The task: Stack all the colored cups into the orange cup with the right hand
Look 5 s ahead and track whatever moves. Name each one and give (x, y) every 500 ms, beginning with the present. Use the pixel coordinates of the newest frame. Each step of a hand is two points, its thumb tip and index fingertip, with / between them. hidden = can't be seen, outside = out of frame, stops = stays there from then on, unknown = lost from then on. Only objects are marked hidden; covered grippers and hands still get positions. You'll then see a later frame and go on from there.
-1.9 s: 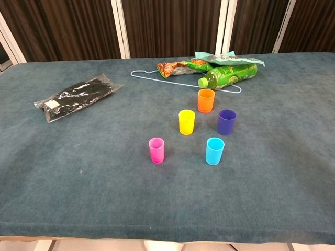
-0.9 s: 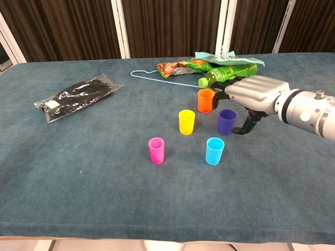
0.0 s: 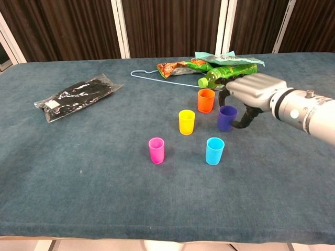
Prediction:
dark purple cup: (227, 118) (218, 99) (210, 89) (209, 99) hidden hidden (209, 99) (209, 99) (209, 99) (209, 99) hidden
yellow cup: (187, 122) (187, 122) (187, 122) (187, 122) (187, 122) (188, 118) (199, 91) (210, 78) (211, 90) (209, 98) hidden
silver and black robot hand: (232, 123)/(222, 107) (223, 106)/(215, 88) (214, 97)/(207, 79) (206, 99)/(192, 63) (199, 122)/(184, 97) (191, 124)/(182, 107) (198, 99)/(194, 82) (208, 85)/(205, 68) (211, 90)/(204, 66) (200, 107)/(183, 71) (192, 136)/(167, 98)

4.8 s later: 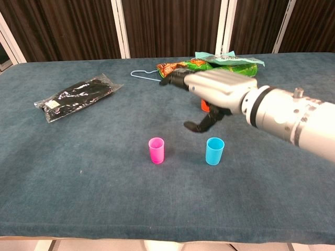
light blue cup: (215, 151) (215, 151) (215, 151) (214, 136) (213, 73) (210, 82) (211, 89) hidden (210, 97) (210, 97) hidden
pink cup: (157, 151) (157, 151) (157, 151) (157, 151) (157, 151) (157, 151) (157, 151) (157, 151) (157, 151) (157, 150) (166, 116)
silver and black robot hand: (185, 124)/(161, 84) (205, 147)/(181, 116) (221, 157)/(203, 140) (217, 143)/(206, 131) (213, 81)/(207, 65) (210, 88)/(206, 73) (214, 96)/(207, 79) (191, 131)/(169, 98) (171, 152)/(151, 126) (162, 156)/(149, 140) (168, 123)/(161, 106)

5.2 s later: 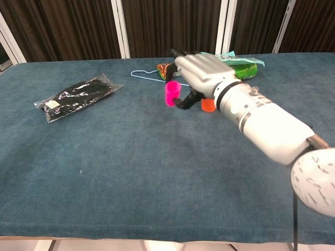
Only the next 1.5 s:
pink cup: (172, 94) (212, 73) (216, 81) (213, 85)
silver and black robot hand: (174, 100)/(168, 83) (212, 78)/(209, 63) (216, 87)/(213, 71) (214, 90)/(210, 75)

